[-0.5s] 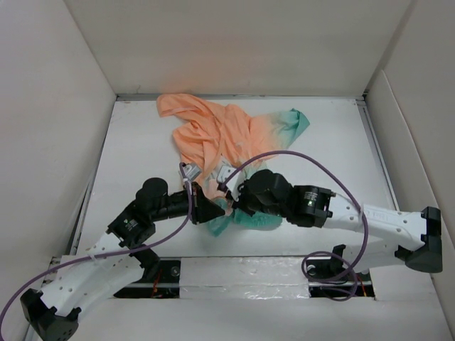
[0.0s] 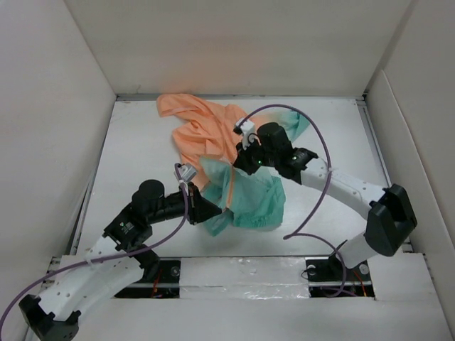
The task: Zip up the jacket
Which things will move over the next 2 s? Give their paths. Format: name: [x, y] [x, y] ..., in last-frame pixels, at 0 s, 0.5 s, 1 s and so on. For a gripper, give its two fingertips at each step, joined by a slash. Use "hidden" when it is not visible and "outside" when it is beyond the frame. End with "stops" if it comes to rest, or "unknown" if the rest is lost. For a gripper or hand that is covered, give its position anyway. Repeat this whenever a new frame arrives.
orange and teal jacket: [232, 157] [234, 155] [244, 148] [249, 151] [256, 170]
robot's left gripper: [220, 209]/[222, 210] [204, 191]/[206, 193] [154, 174]/[157, 175] [131, 168]/[155, 169] [116, 168]/[139, 165]
robot's right gripper: [234, 164]/[234, 164] [261, 93]/[261, 93] [337, 41]/[337, 41] [331, 68]/[331, 68] [297, 101]/[323, 102]

